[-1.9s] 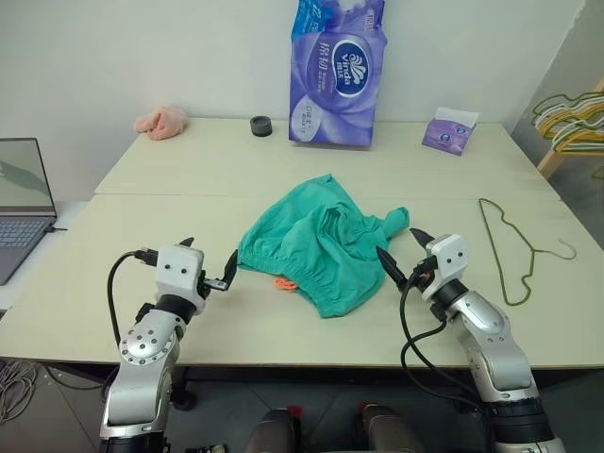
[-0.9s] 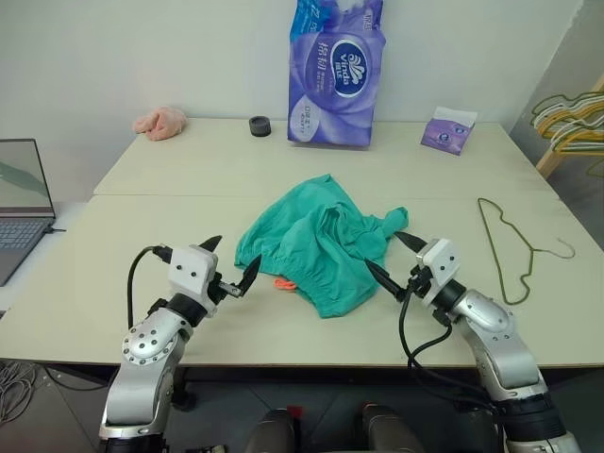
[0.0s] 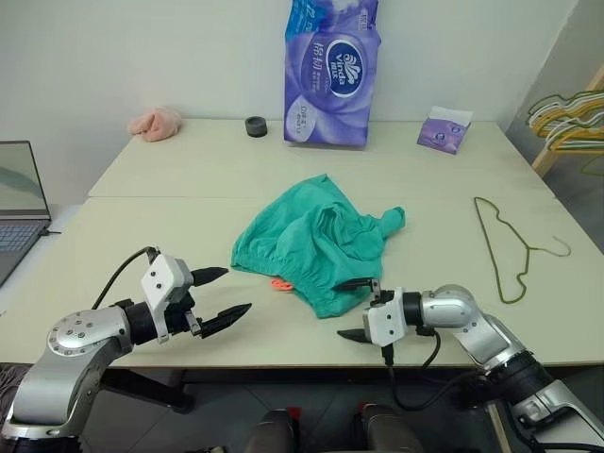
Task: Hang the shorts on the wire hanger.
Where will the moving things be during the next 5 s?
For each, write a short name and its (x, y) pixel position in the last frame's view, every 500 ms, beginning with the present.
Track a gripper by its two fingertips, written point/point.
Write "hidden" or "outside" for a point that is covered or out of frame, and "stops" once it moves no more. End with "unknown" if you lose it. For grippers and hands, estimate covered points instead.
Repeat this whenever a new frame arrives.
teal shorts: (317, 245) (332, 241) (347, 237) (359, 234) (361, 234) (356, 233) (360, 231) (365, 248) stops
green wire hanger: (512, 249) (508, 247) (505, 246) (501, 245) (506, 246) (498, 243) (499, 243) (491, 239) (487, 237) (485, 235) (476, 231)
left gripper: (228, 270)/(252, 304) (233, 270)/(255, 304) (237, 270)/(259, 303) (238, 268)/(260, 301) (222, 268)/(243, 301) (225, 261)/(245, 294) (222, 258)/(243, 291) (252, 262)/(266, 302) (267, 241)/(274, 283) (280, 231)/(278, 266) (278, 257)/(276, 267)
right gripper: (332, 288)/(337, 332) (362, 273)/(368, 319) (392, 258)/(399, 305) (404, 244)/(410, 293) (319, 255)/(308, 296) (308, 277)/(291, 302) (321, 286)/(318, 290) (363, 312)/(360, 321) (378, 316)/(375, 327) (384, 311)/(380, 323) (399, 312)/(395, 325)

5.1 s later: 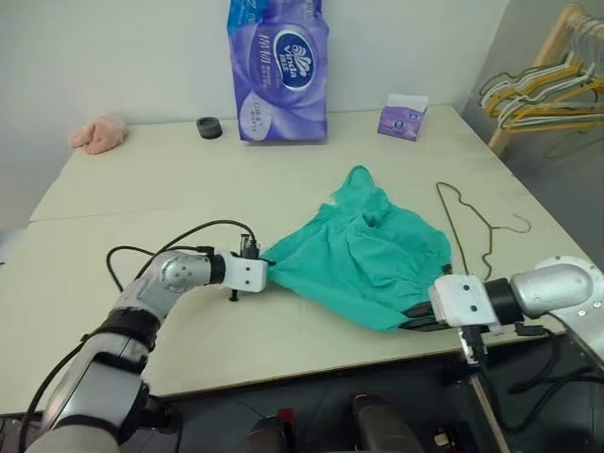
teal shorts: (363, 253) (363, 245) (319, 52) (313, 140) (308, 228) (306, 269) (308, 271) (310, 272) (307, 272) (305, 272) (300, 272)
green wire hanger: (474, 230) (476, 226) (469, 215) (471, 221) (474, 226) (475, 228) (478, 231) (481, 234) (478, 233) (476, 232) (458, 199)
left gripper: (277, 262)/(276, 267) (317, 300)/(315, 303) outside outside (234, 362)/(232, 365) (234, 366)/(234, 378) (255, 322)/(260, 364) (299, 270)/(303, 318) (309, 255)/(312, 302) (318, 239)/(322, 285) (289, 191)/(303, 229)
right gripper: (403, 313)/(399, 326) (422, 220)/(420, 226) outside outside (377, 293)/(379, 300) (375, 300)/(379, 312) (389, 255)/(386, 285) (431, 193)/(410, 221) (459, 207)/(445, 225) (487, 221)/(480, 229) (480, 189)/(477, 193)

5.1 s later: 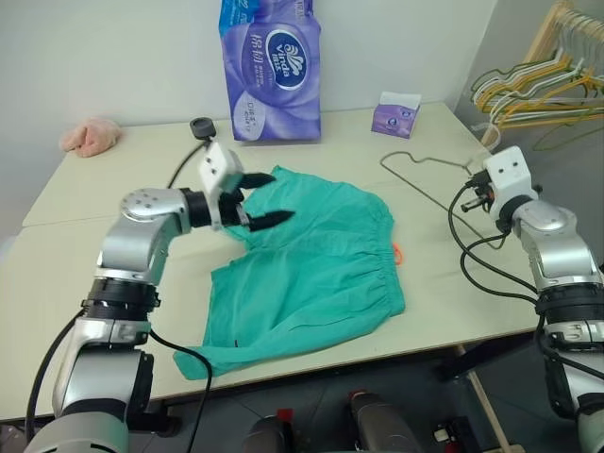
green wire hanger: (452, 189) (367, 193) (329, 199) (320, 204) (320, 213) (323, 225) (329, 239) (325, 236) (385, 237) (458, 257) (460, 268)
left gripper: (277, 177)/(295, 212) (261, 185)/(277, 210) (266, 218)/(278, 247) (276, 236)/(280, 248) (274, 248)/(276, 253) (273, 254)/(274, 259) (274, 260)/(276, 265) (280, 252)/(281, 266) (260, 200)/(269, 220) (271, 239)/(277, 260) (281, 226)/(288, 248)
right gripper: (474, 176)/(471, 180) (388, 178)/(388, 182) (354, 176)/(354, 179) (344, 185)/(344, 189) (367, 189)/(362, 219) (380, 212)/(373, 247) (374, 253)/(373, 265) (370, 268)/(369, 273) (413, 283)/(412, 287) (461, 309)/(460, 312) (461, 321)/(461, 324)

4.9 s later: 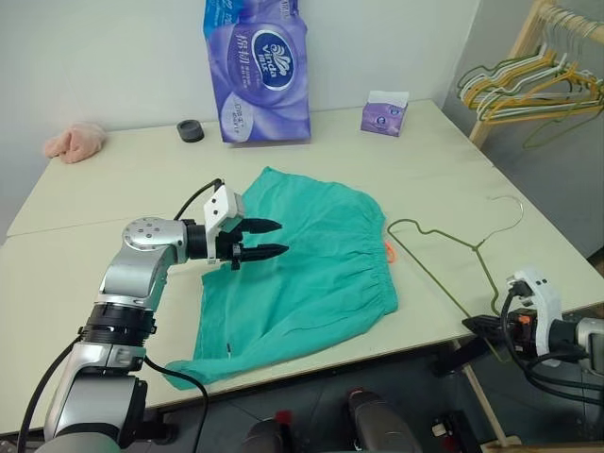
teal shorts: (291, 275) (290, 274) (289, 274) (288, 274) (290, 267) (289, 267) (282, 265) (275, 262) (271, 258) (269, 256) (264, 261)
green wire hanger: (462, 267) (453, 269) (445, 272) (437, 274) (441, 267) (429, 247) (403, 235) (379, 218) (355, 204) (330, 201) (317, 213)
left gripper: (282, 226)/(289, 247) (277, 226)/(285, 253) (271, 227)/(281, 259) (267, 227)/(277, 264) (266, 230)/(276, 268) (265, 232)/(275, 271) (265, 233)/(275, 272) (264, 235)/(275, 273) (241, 167)/(260, 207) (242, 147)/(255, 192) (265, 175)/(270, 220)
right gripper: (462, 320)/(462, 323) (455, 324)/(455, 326) (448, 327)/(447, 330) (439, 328)/(438, 331) (433, 314)/(432, 317) (420, 292)/(420, 294) (395, 279)/(395, 282) (369, 261)/(369, 264) (366, 249)/(366, 252) (359, 243)/(359, 246) (355, 244)/(355, 247)

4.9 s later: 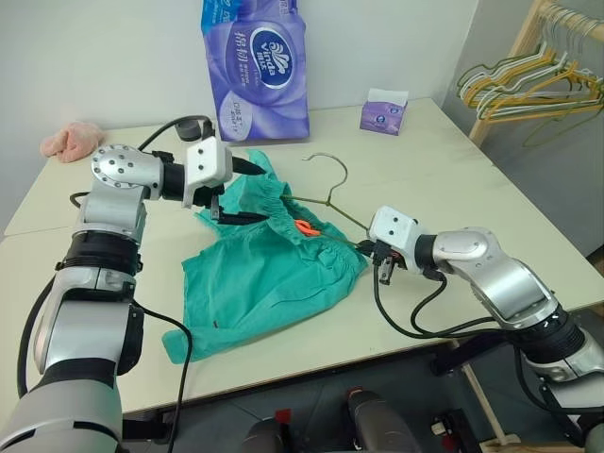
teal shorts: (265, 260) (261, 264) (258, 265) (259, 266) (258, 266) (258, 266) (262, 267) (272, 286) (276, 287) (274, 289) (277, 293)
green wire hanger: (318, 211) (311, 218) (311, 217) (317, 218) (314, 215) (311, 211) (304, 193) (297, 202) (289, 225) (284, 244) (288, 251)
left gripper: (266, 172)/(270, 217) (261, 187)/(269, 233) (267, 232)/(269, 235) (270, 238)/(272, 241) (268, 238)/(270, 241) (266, 237)/(268, 240) (263, 227)/(264, 230) (250, 242)/(251, 246) (236, 251)/(237, 255) (219, 257)/(220, 260) (232, 262)/(233, 265)
right gripper: (356, 245)/(356, 248) (352, 241)/(352, 244) (362, 237)/(362, 246) (389, 245)/(387, 272) (354, 266)/(351, 280) (326, 278)/(322, 282) (351, 261)/(350, 264) (362, 252)/(362, 254) (366, 255)/(366, 258) (365, 258)/(365, 262) (357, 250)/(347, 276)

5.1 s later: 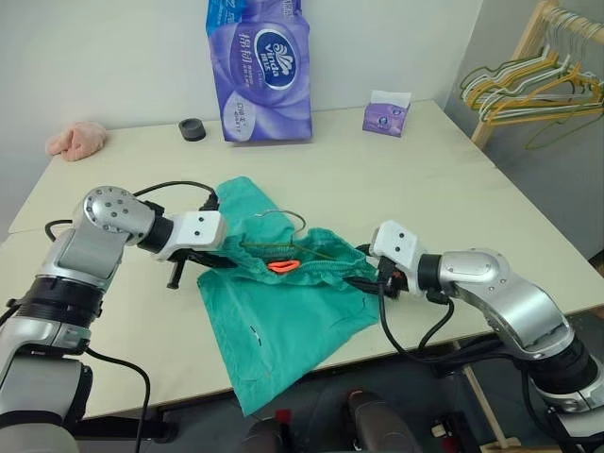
teal shorts: (278, 293) (278, 294) (277, 294) (300, 288) (368, 291) (468, 271) (557, 248) (571, 256) (570, 250) stops
green wire hanger: (290, 252) (294, 255) (295, 255) (329, 231) (435, 243) (505, 248) hidden hidden hidden hidden hidden
left gripper: (236, 263)/(237, 266) (242, 265)/(243, 268) (242, 238)/(249, 272) (204, 164)/(223, 204) (292, 197)/(303, 238) (381, 191)/(391, 238) (449, 159)/(466, 214) (482, 152)/(499, 212) (475, 149)/(492, 207) (408, 147)/(432, 192) (320, 148)/(353, 175)
right gripper: (355, 247)/(343, 279) (348, 260)/(333, 284) (337, 275)/(335, 278) (364, 269)/(363, 272) (445, 289)/(444, 292) (500, 299)/(499, 302) outside outside outside outside (469, 181)/(425, 202)

